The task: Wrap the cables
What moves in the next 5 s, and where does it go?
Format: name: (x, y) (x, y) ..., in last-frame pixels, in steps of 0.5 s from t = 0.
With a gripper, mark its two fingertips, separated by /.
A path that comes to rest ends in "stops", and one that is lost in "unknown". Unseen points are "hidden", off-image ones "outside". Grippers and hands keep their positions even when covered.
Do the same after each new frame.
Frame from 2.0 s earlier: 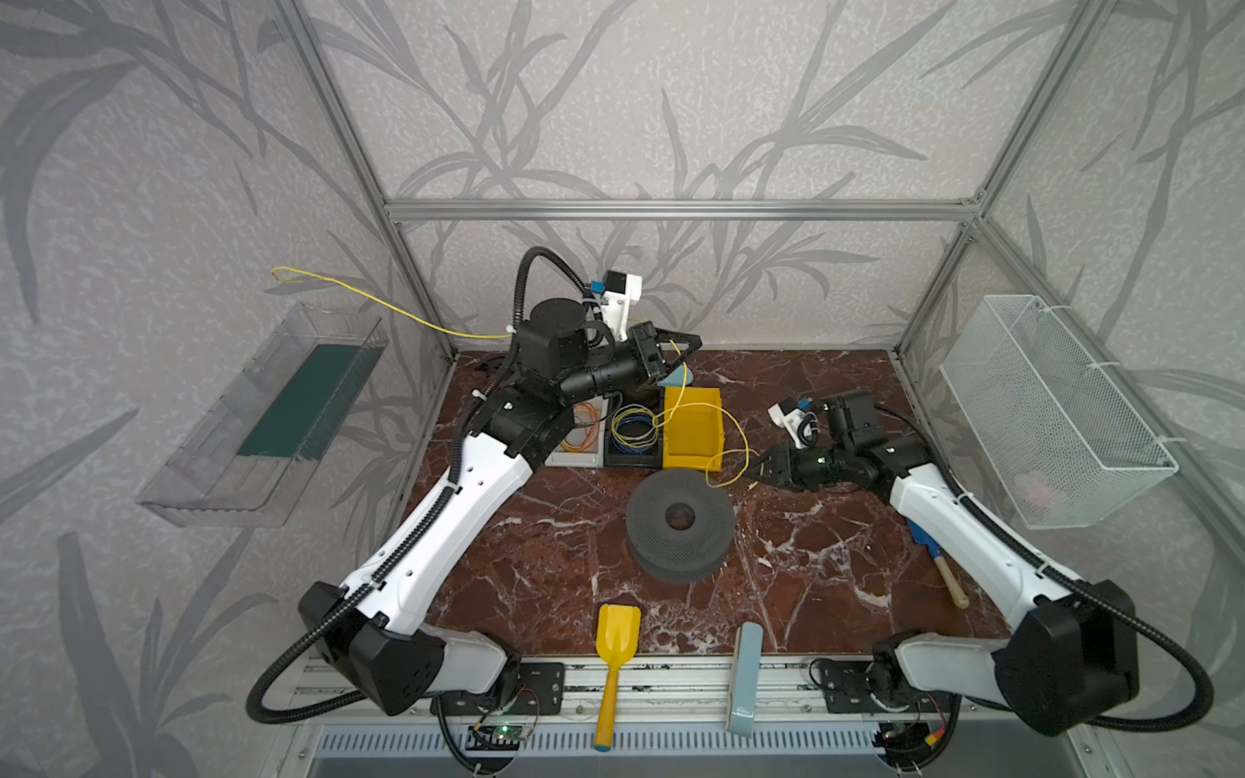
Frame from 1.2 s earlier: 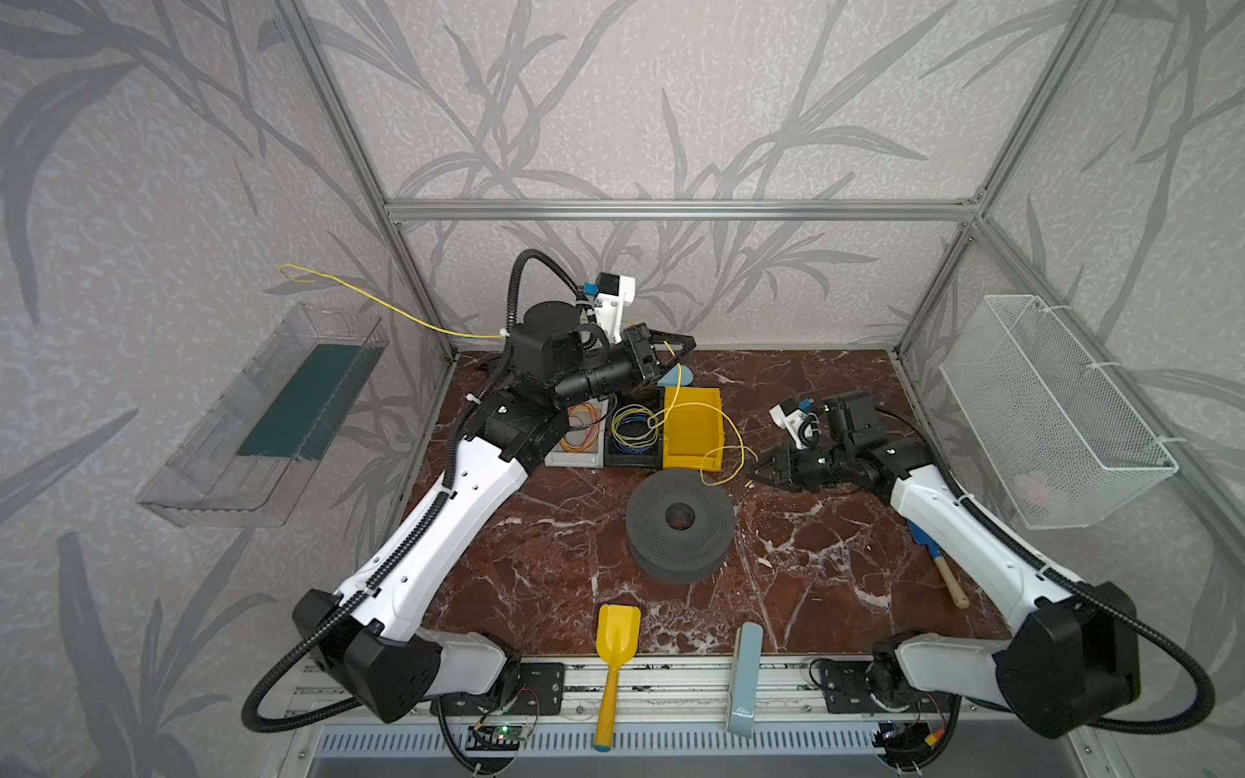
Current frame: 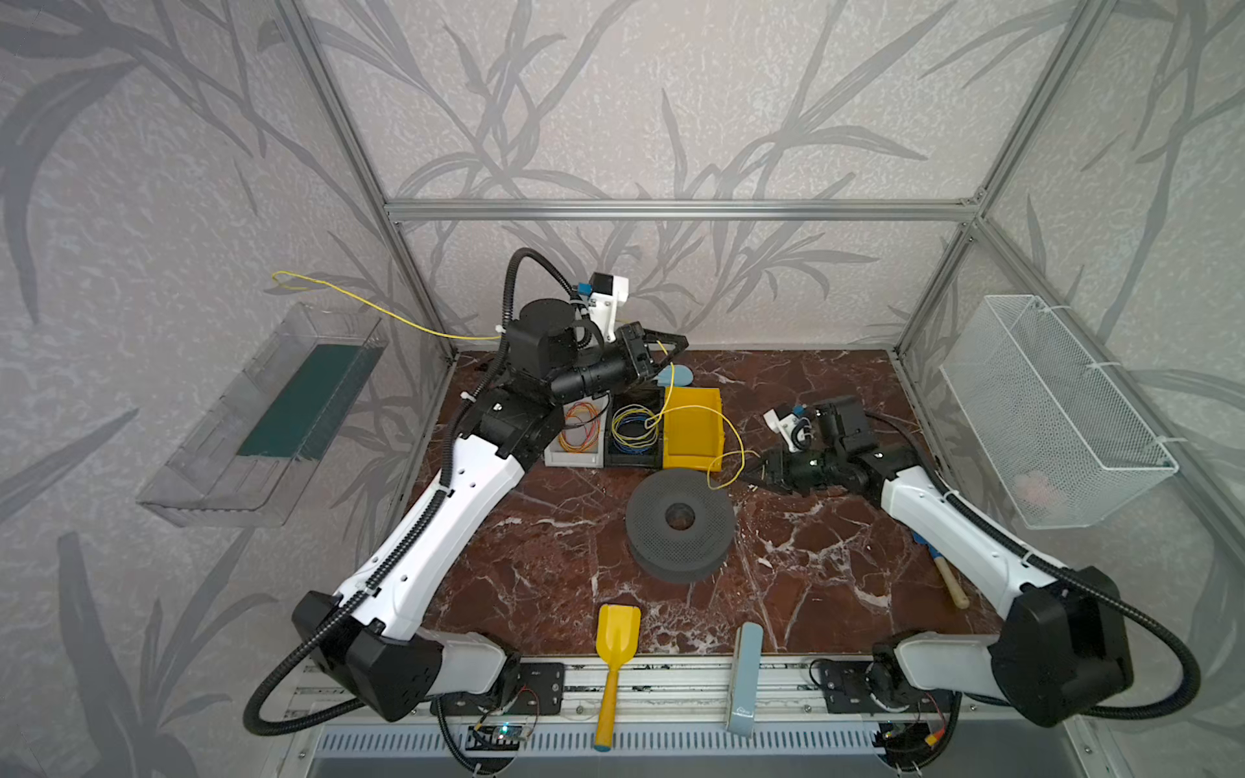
long yellow cable: (622, 340) (527, 308) (580, 323) (560, 326) (529, 332) (577, 340) (562, 300) (564, 282) (614, 324) (629, 338) (624, 336)
robot's left gripper: (683, 340)/(684, 340) (593, 274)/(594, 273) (560, 284)/(561, 284) (554, 291)/(555, 290) (549, 320)/(550, 320) (628, 367)/(628, 367) (617, 324)/(619, 324) (653, 367)/(654, 367) (675, 405)/(676, 405) stops
robot's right gripper: (740, 476)/(741, 476) (836, 492)/(837, 493) (859, 490)/(860, 491) (857, 489)/(858, 490) (823, 448)/(828, 450) (803, 415)/(835, 421) (783, 371)/(815, 369) (762, 355)/(787, 347) (670, 333)/(686, 326) (624, 361)/(631, 352) (621, 361)/(621, 361)

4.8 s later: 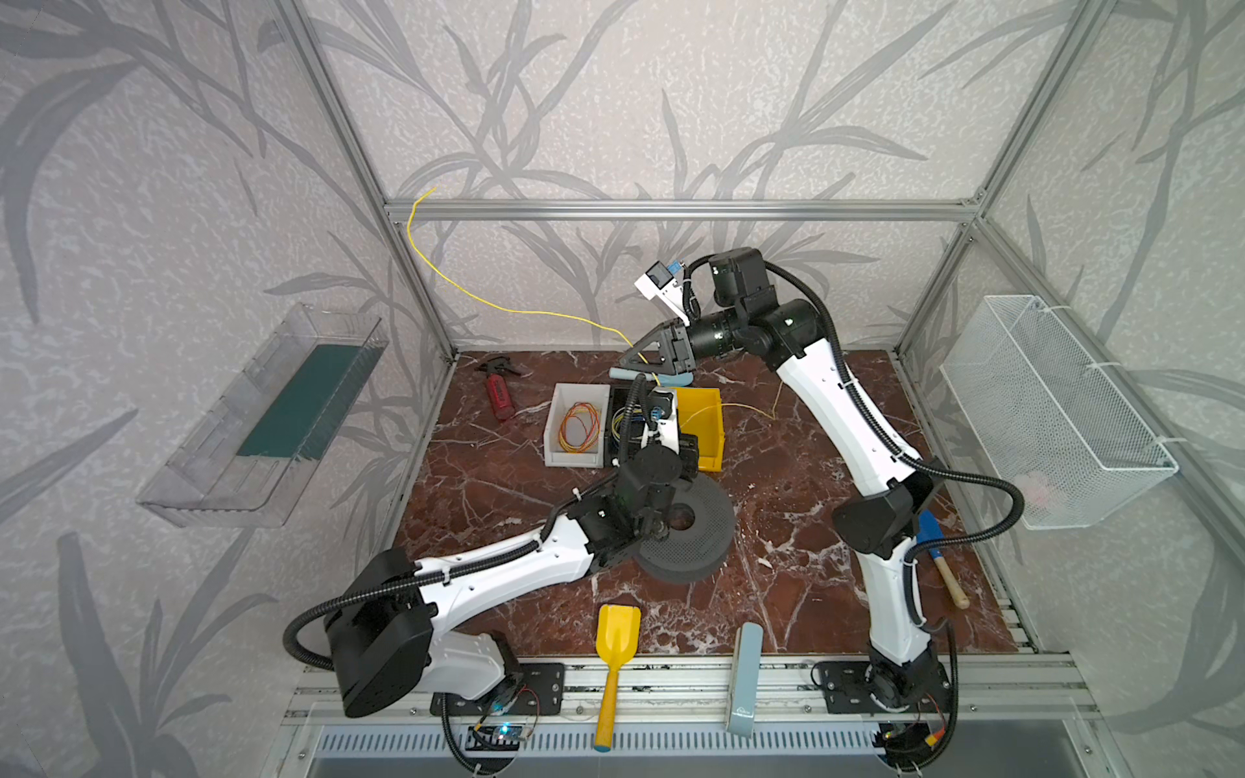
long yellow cable: (628, 338) (619, 333) (667, 405) (691, 414) (714, 443) (727, 466) (730, 472) (731, 481) (733, 491) (752, 514) (765, 531)
robot's left gripper: (676, 412)/(677, 412) (645, 430)/(679, 435) (558, 427)/(595, 430) (508, 397)/(551, 393) (532, 389)/(555, 378) (532, 364)/(539, 359) (527, 363)/(528, 362) (517, 367)/(517, 366) (525, 404)/(526, 404) (553, 423)/(554, 423) (569, 437)/(570, 436)
robot's right gripper: (621, 362)/(623, 359) (622, 358)/(623, 358) (642, 405)/(642, 405) (675, 433)/(675, 433) (702, 459)/(703, 459) (709, 473)/(709, 473) (711, 476)/(711, 476) (702, 472)/(719, 461) (691, 438)/(714, 414) (605, 471)/(620, 435) (577, 505)/(586, 480)

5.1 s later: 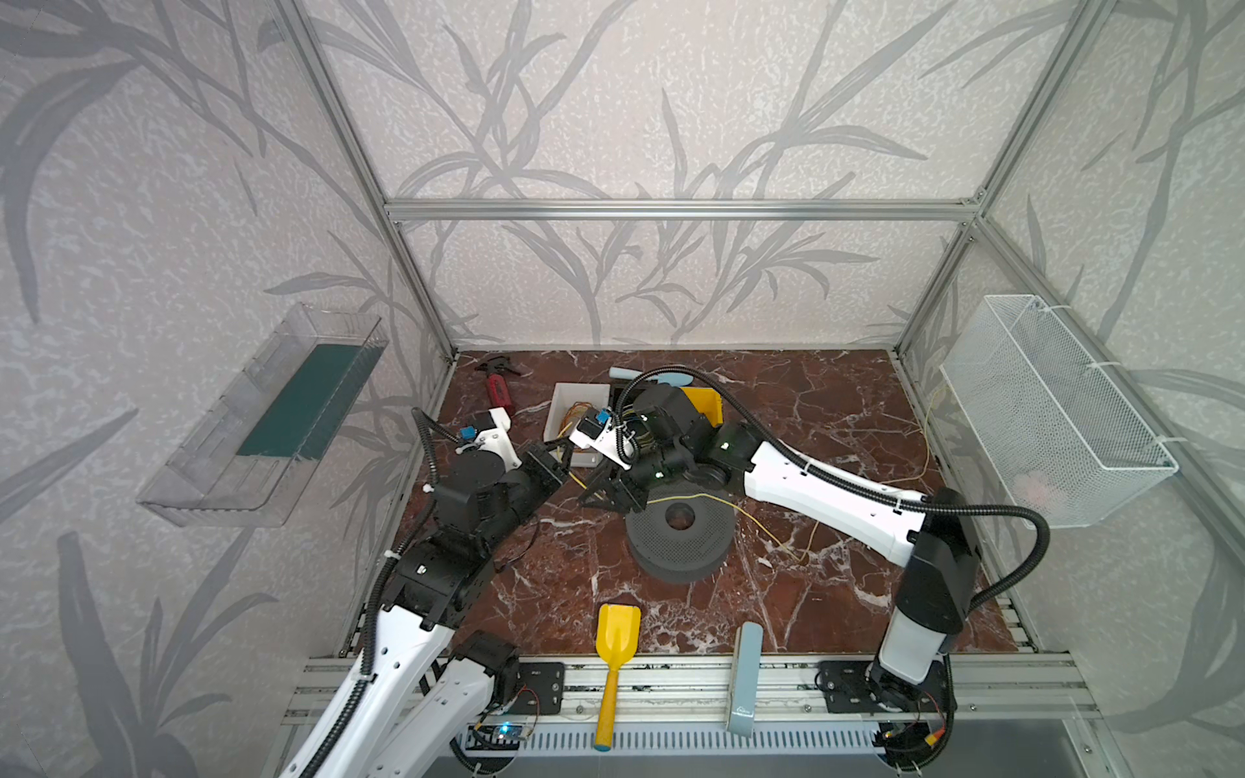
long yellow cable: (766, 533) (774, 541) (829, 565) (837, 568) (837, 568) (833, 566) (840, 570) (860, 580) (860, 582) (854, 583) (832, 572)
dark grey spool: (679, 523) (679, 523) (679, 523) (679, 523) (679, 523) (687, 521) (654, 496) (623, 494) (634, 492) stops
robot's left gripper: (571, 441)/(572, 440) (573, 454)/(581, 445) (538, 447)/(559, 429) (613, 514)/(627, 502) (629, 537)/(640, 528) (649, 520)/(650, 519) (637, 487)/(638, 486) (625, 475)/(627, 475) (637, 471)/(654, 468) (622, 446)/(651, 436) (584, 451)/(615, 443)
robot's right gripper: (578, 503)/(585, 487) (590, 512)/(591, 510) (650, 483)/(651, 482) (661, 477)/(662, 476) (658, 476)/(659, 475) (657, 474)/(658, 473) (673, 473)/(674, 472) (694, 477)/(695, 476) (693, 486)/(694, 485) (681, 504)/(682, 503) (654, 512)/(655, 511)

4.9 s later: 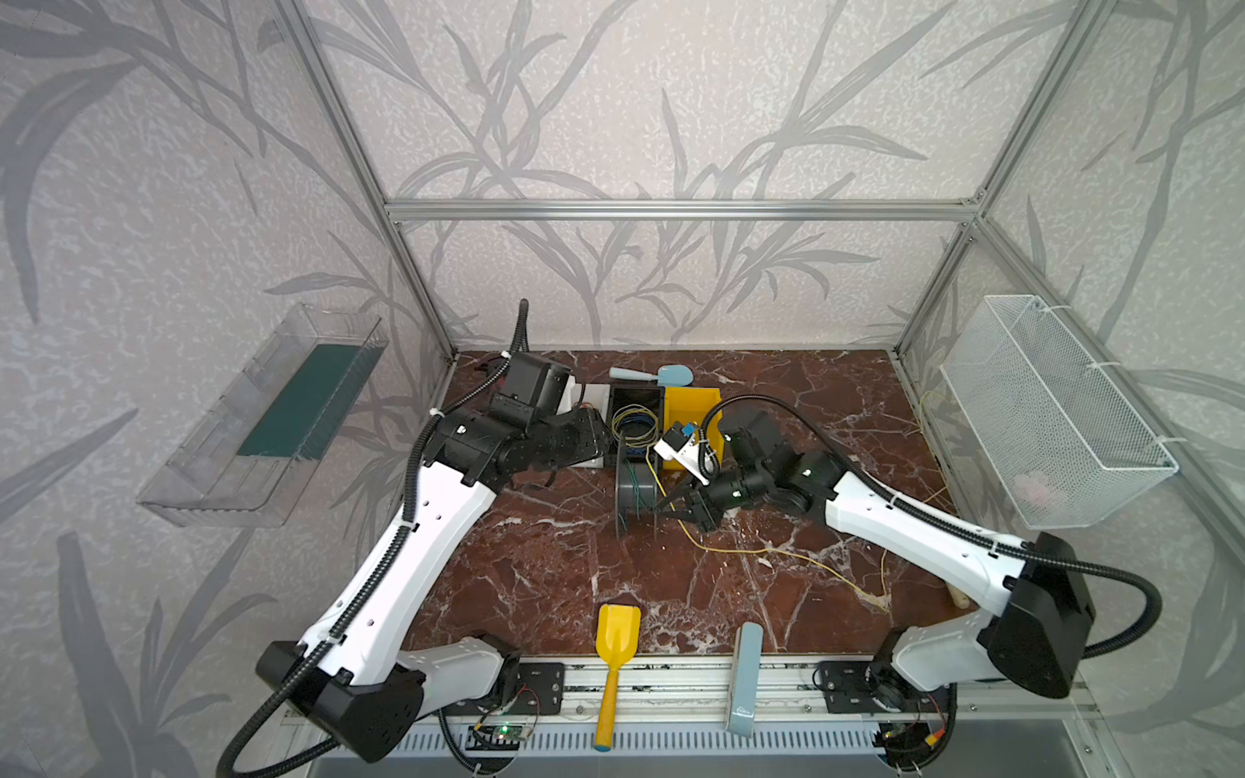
robot's left gripper: (585, 445)/(612, 436) (589, 470)/(621, 462) (603, 464)/(633, 457) (610, 473)/(635, 467) (611, 476)/(638, 466) (610, 472)/(635, 461) (612, 471)/(634, 463) (605, 472)/(631, 461) (595, 473)/(625, 459) (606, 471)/(630, 461) (616, 476)/(637, 469)
robot's right gripper: (657, 510)/(658, 509) (644, 525)/(645, 523) (649, 514)/(650, 513) (650, 518)/(652, 516) (646, 517)/(647, 516) (638, 516)/(640, 514) (640, 511)/(642, 510) (637, 512)/(639, 511) (633, 513)/(634, 512) (635, 505)/(636, 503) (629, 497)/(631, 496)

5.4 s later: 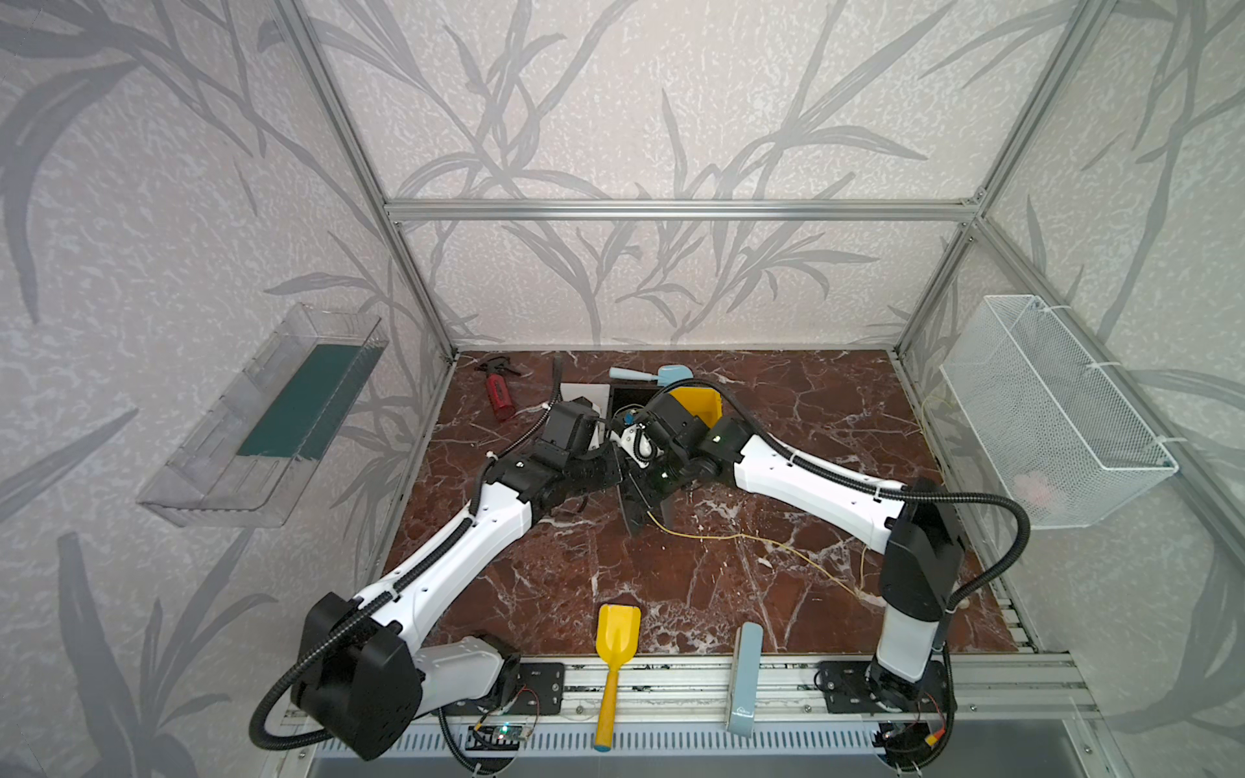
long yellow cable: (813, 560) (824, 573) (834, 587) (837, 589) (837, 589) (837, 589) (837, 592) (837, 587) (845, 575) stops
robot's left gripper: (622, 467)/(628, 465) (611, 469)/(613, 469) (615, 488)/(617, 488) (607, 475)/(608, 474) (601, 480)/(603, 480) (601, 486)/(602, 486) (600, 488)/(601, 487) (594, 489)/(595, 489) (599, 488)/(600, 487) (607, 482)/(624, 479) (600, 477)/(631, 469)
robot's right gripper: (623, 495)/(625, 494) (613, 495)/(633, 481) (643, 511)/(662, 492) (653, 597)/(660, 569) (654, 691)/(653, 654) (647, 714)/(644, 679) (641, 695)/(640, 689) (641, 669)/(641, 666) (649, 568)/(649, 565) (656, 540)/(657, 538) (661, 531)/(662, 529)

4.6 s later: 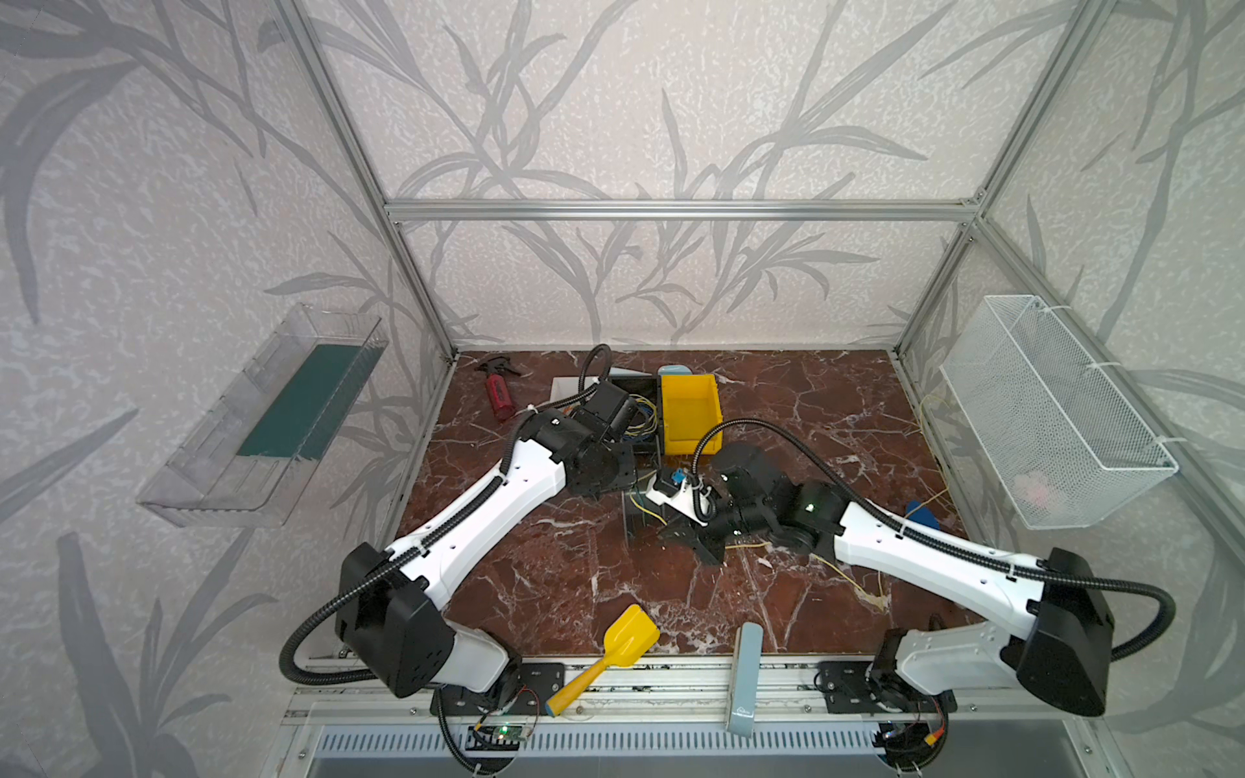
long yellow cable: (844, 574) (842, 572) (839, 568) (837, 566) (832, 562) (827, 558) (831, 560) (831, 558) (829, 550) (827, 541) (827, 537)
robot's left gripper: (605, 483)/(627, 478) (593, 467)/(624, 458) (619, 470)/(639, 463) (646, 475)/(648, 474) (635, 448)/(635, 448) (620, 413)/(622, 410) (570, 425)/(592, 410) (590, 460)/(617, 447) (609, 462)/(639, 454) (612, 448)/(640, 442) (617, 449)/(639, 445)
robot's right gripper: (659, 535)/(660, 533) (661, 532)/(661, 530) (653, 528)/(654, 526) (646, 530)/(647, 527) (642, 525)/(643, 523) (638, 507)/(639, 504) (659, 533)/(660, 531) (656, 510)/(658, 509) (659, 505)/(660, 503) (657, 492)/(658, 490) (660, 492)/(661, 491)

